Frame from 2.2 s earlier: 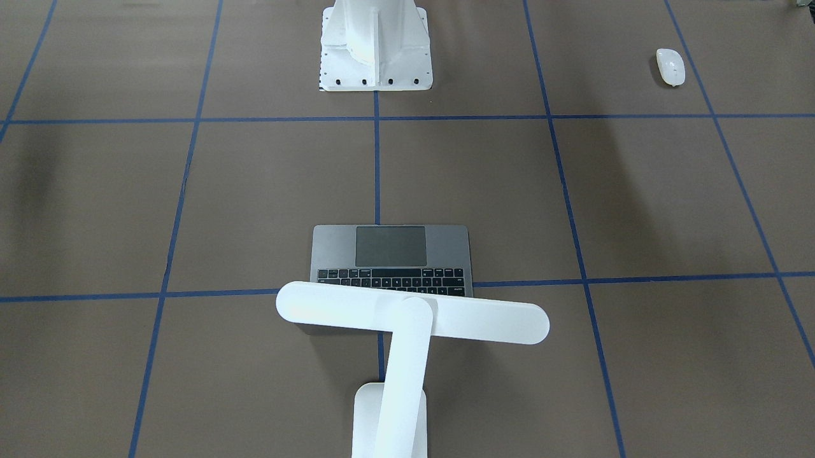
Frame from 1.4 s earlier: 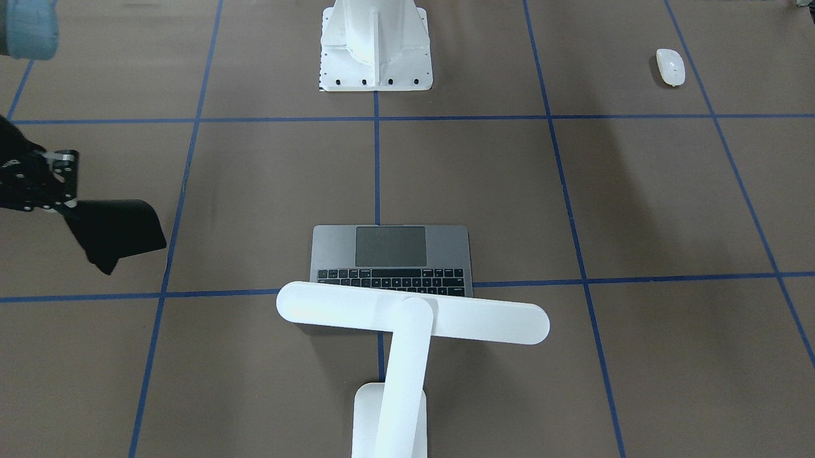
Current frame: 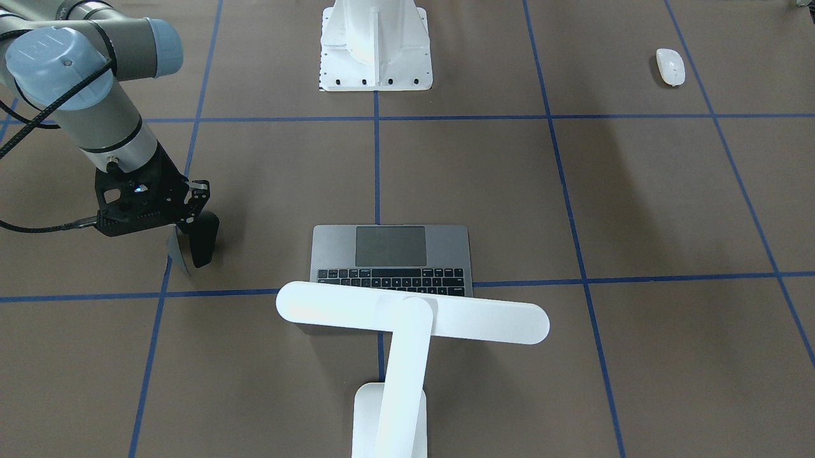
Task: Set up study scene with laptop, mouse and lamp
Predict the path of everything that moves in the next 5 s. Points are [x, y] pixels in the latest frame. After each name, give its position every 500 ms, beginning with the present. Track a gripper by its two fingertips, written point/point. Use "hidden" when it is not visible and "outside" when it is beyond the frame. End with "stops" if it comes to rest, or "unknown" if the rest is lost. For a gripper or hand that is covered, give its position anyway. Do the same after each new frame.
black mouse pad: [194, 239] [230, 237] [236, 237] [240, 241] [245, 249] [239, 252] [231, 255] [225, 256] [225, 253] [225, 248] [227, 242]
robot's right gripper: [190, 231]/[189, 231] [219, 227]/[219, 227] [227, 226]/[227, 226] [225, 230]/[225, 230] [220, 254]/[220, 254] [228, 276]/[228, 276] [199, 283]/[199, 283] [190, 270]/[190, 270] [203, 262]/[203, 262] [212, 247]/[212, 247] [213, 236]/[212, 236]

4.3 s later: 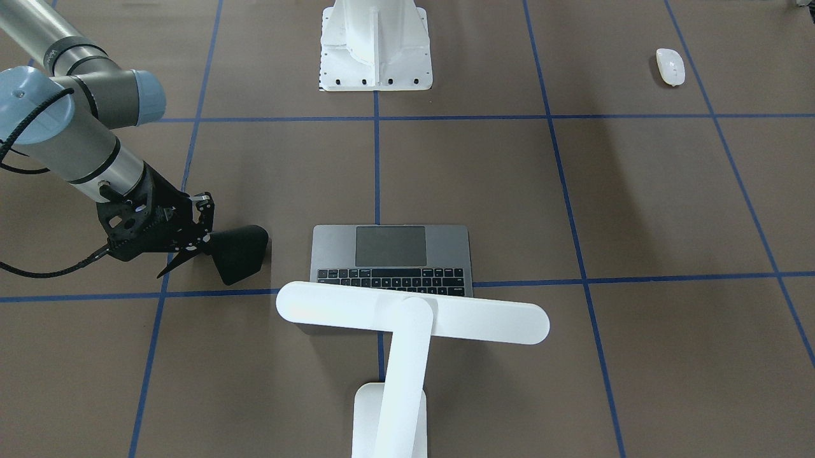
black mouse pad: [224, 251] [226, 244] [228, 237] [226, 233] [216, 234] [205, 235] [239, 232] [268, 236] [261, 249] [255, 262] [253, 265]
robot's right gripper: [211, 252]/[211, 252] [212, 240]/[212, 240] [219, 228]/[219, 228] [230, 214]/[229, 214] [233, 195]/[233, 195] [191, 216]/[191, 216] [266, 228]/[266, 228] [270, 232]/[270, 232] [247, 270]/[246, 271] [244, 292]/[236, 298] [228, 284]/[188, 310]

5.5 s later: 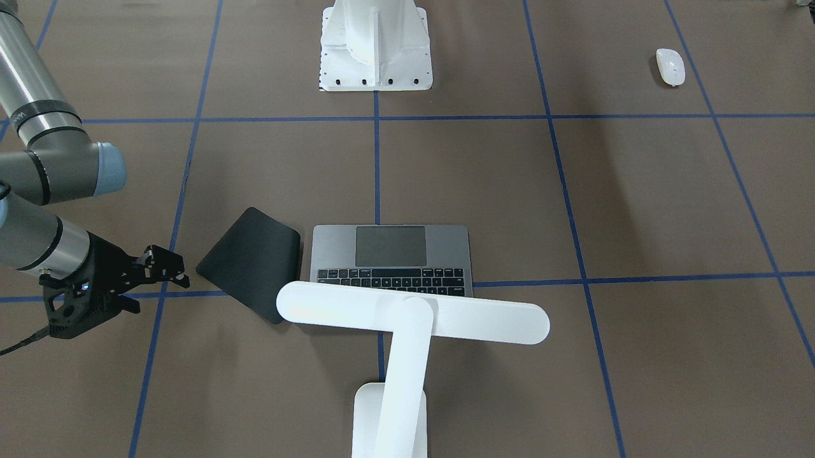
robot's left gripper: outside outside outside outside [804, 126]/[765, 114] [768, 88]/[728, 81] [753, 66]/[713, 63] [735, 58]/[696, 56] [724, 59]/[686, 57] [717, 57]/[680, 55] [703, 59]/[668, 57]
robot's right gripper: [188, 285]/[143, 309] [105, 301]/[52, 318] [2, 291]/outside outside outside outside outside outside stops

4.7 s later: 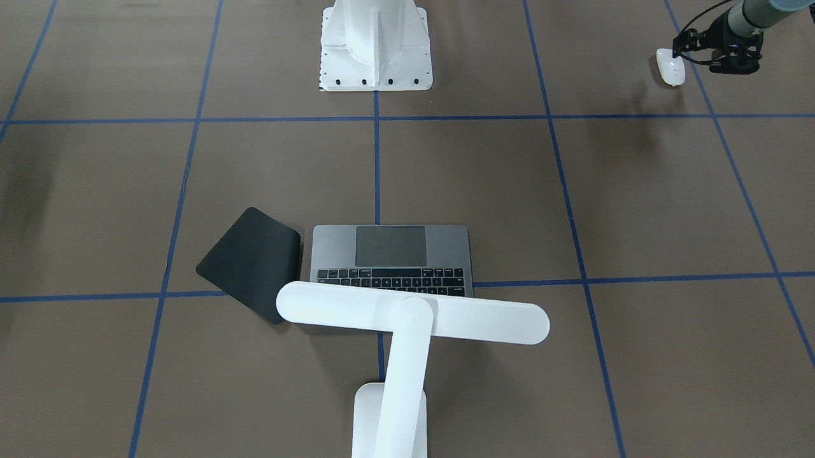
white computer mouse: [670, 66] [670, 66] [670, 66] [670, 66] [670, 66] [670, 66] [662, 61] [654, 55] [628, 64] [602, 74] [573, 88]
robot's left gripper: [711, 57]/[675, 54] [690, 59]/[656, 57] [687, 55]/[653, 54] [686, 57]/[652, 55] [681, 61]/[649, 59] [677, 60]/[654, 58] [673, 59]/[651, 56] [659, 48]/[638, 44] [644, 47]/[623, 43] [610, 62]/[588, 59] [578, 81]/[556, 78]

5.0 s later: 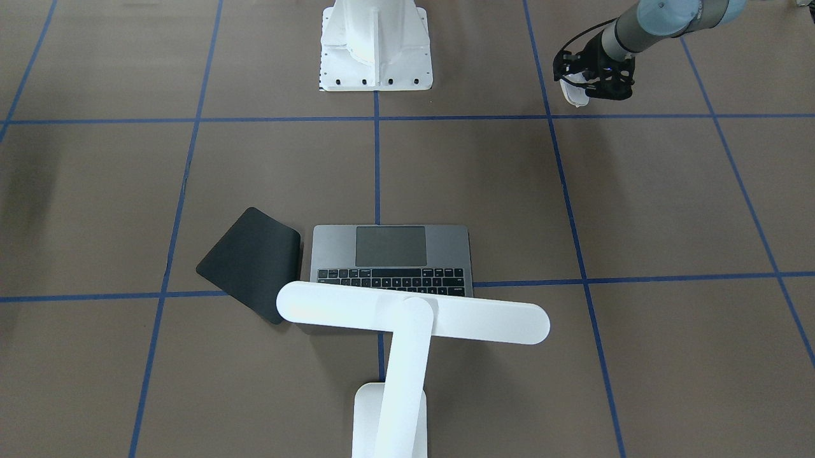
white computer mouse: [573, 88] [531, 103] [482, 123] [429, 147] [377, 167] [326, 187] [285, 202] [268, 207] [251, 211] [244, 216] [246, 226]
robot's left gripper: [578, 81]/[556, 78] [536, 97]/[512, 95] [489, 117]/[463, 116] [438, 140]/[410, 139] [379, 160]/[349, 160] [328, 177]/[297, 179] [302, 197]/[270, 200] [287, 222]/[256, 226] [269, 216]/[239, 218] [265, 215]/[234, 218] [266, 223]/[235, 226]

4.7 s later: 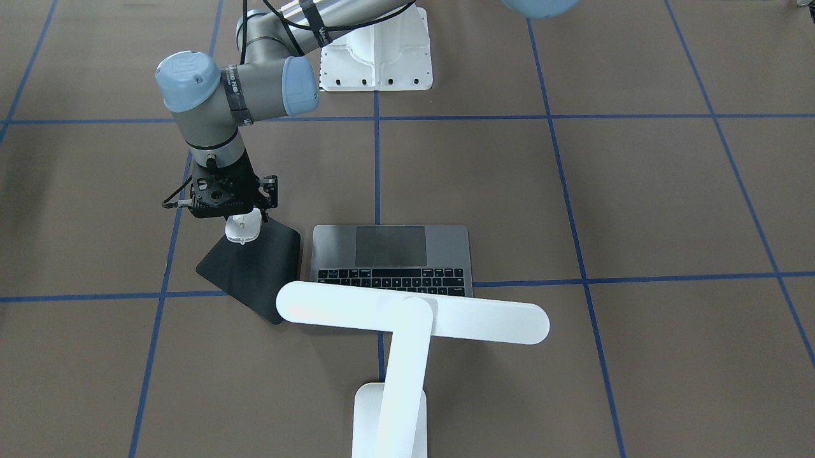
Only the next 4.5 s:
white computer mouse: [243, 219] [249, 232] [255, 245] stops
robot's left gripper: [265, 219]/[234, 222] [267, 225]/[234, 229] [270, 223]/[223, 228] [258, 215]/[209, 218] [281, 182]/[230, 181] [433, 144]/[383, 137] [612, 149]/[557, 135] outside/[772, 138] outside outside

